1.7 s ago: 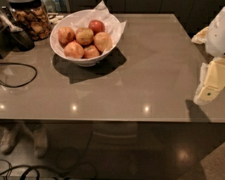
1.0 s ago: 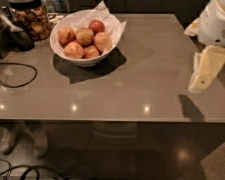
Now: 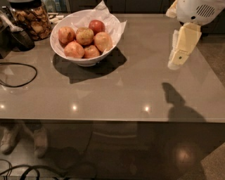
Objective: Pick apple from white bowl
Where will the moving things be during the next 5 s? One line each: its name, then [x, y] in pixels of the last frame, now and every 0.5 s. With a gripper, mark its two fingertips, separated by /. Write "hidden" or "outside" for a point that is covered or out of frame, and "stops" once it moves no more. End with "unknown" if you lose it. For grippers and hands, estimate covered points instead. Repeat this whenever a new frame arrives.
robot gripper: [172, 67]/[168, 14] [156, 53]/[152, 7] [148, 47]/[145, 2] [141, 44]/[140, 0] [129, 39]/[129, 0] [123, 38]/[123, 0] [122, 39]/[121, 0] [119, 38]/[117, 2] [116, 36]/[115, 4] [113, 35]/[112, 4] [111, 36]/[110, 7]

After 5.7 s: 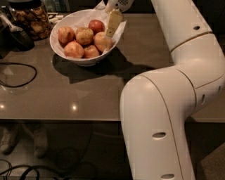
robot gripper: [108, 37]/[107, 11] [107, 38]/[105, 14] [106, 40]/[104, 17] [105, 41]/[103, 18] [104, 42]/[103, 20] [104, 44]/[102, 22] [104, 45]/[102, 24] [104, 46]/[103, 25] [105, 47]/[103, 26] stops

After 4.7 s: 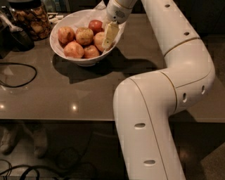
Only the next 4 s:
large yellow-red apple: [103, 42] [103, 42] [103, 42] [103, 42] [103, 41] [102, 38] [101, 27] [98, 19] [91, 12]
robot gripper: [105, 47]/[103, 27] [104, 48]/[103, 28] [104, 49]/[102, 30] [104, 48]/[102, 33] [104, 48]/[102, 34] [103, 44]/[102, 30] [102, 34]/[101, 19] [99, 28]/[98, 12] [93, 20]/[92, 3]

